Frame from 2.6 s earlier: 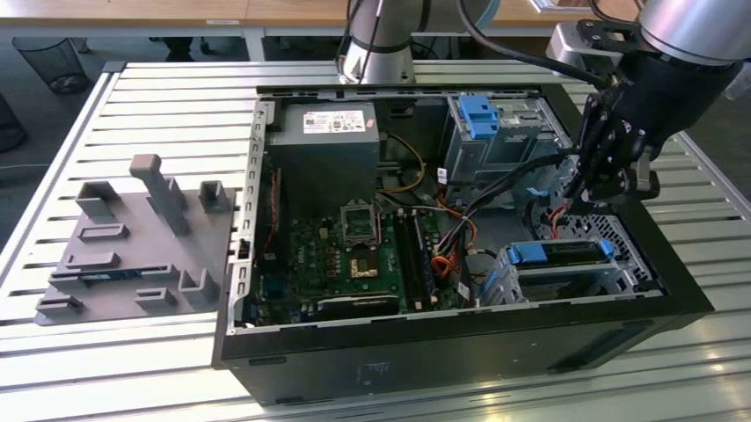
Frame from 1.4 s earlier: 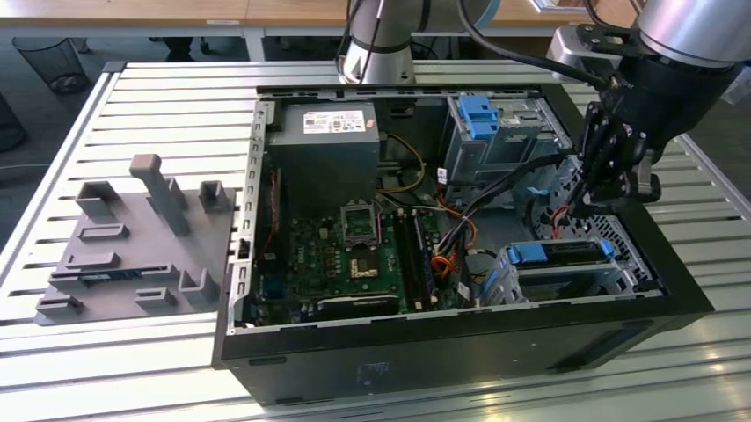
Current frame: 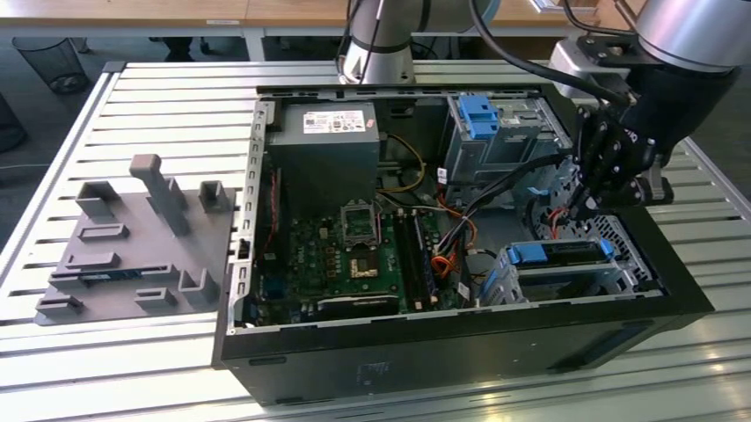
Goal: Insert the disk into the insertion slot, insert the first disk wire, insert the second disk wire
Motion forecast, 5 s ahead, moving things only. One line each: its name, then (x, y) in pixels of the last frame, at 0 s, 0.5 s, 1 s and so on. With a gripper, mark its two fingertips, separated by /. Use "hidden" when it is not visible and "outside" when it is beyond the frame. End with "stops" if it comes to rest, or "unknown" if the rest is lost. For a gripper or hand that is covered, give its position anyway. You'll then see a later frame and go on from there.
gripper: (578, 211)/(581, 216) (578, 213)/(581, 217) (579, 215)/(582, 219) (580, 218)/(583, 223) (581, 221)/(584, 226) (581, 223)/(584, 228) (582, 224)/(585, 230) (583, 226)/(586, 231) (583, 228)/(586, 233) stops

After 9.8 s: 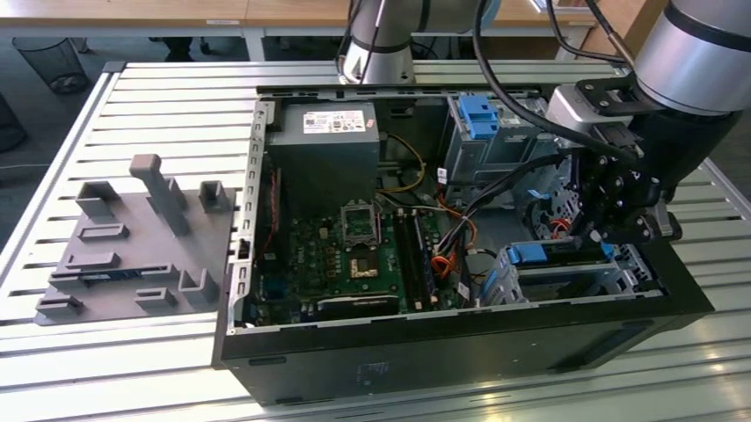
gripper: (580, 234)/(586, 245) (581, 232)/(587, 242) (584, 236)/(585, 236) (585, 235)/(585, 236) (585, 235)/(586, 235) (586, 234)/(586, 235) (586, 234)/(586, 235) (582, 235)/(582, 235) (578, 235)/(578, 235) (580, 226)/(580, 227) (575, 224)/(575, 224)

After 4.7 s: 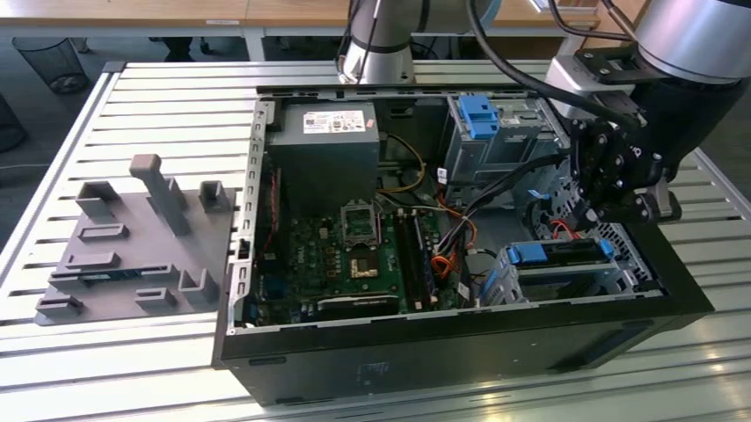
gripper: (580, 225)/(580, 225) (571, 223)/(571, 224) (563, 220)/(563, 221) (555, 217)/(556, 217) (552, 211)/(552, 212) (548, 205)/(548, 206) (547, 203)/(547, 204) (545, 201)/(546, 202) (542, 195)/(545, 201) stops

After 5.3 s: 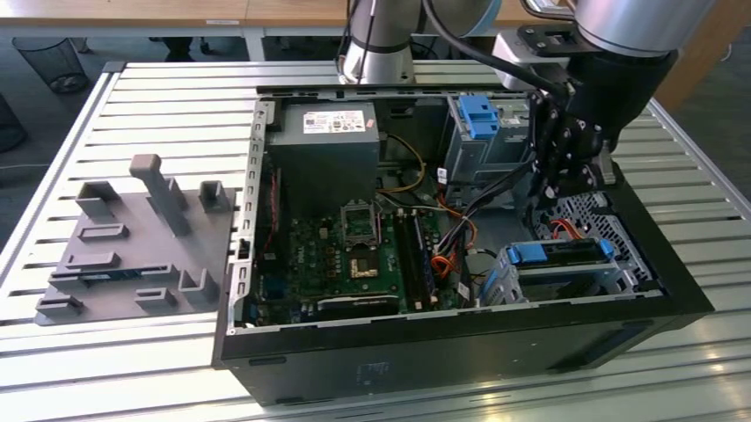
gripper: (537, 195)/(542, 206) (538, 199)/(543, 210) (539, 203)/(544, 214) (541, 207)/(546, 217) (545, 212)/(547, 215) (544, 211)/(546, 214) (544, 210)/(546, 214) (546, 215)/(547, 218) (544, 213)/(546, 216) (545, 216)/(547, 219) (548, 221)/(549, 224)

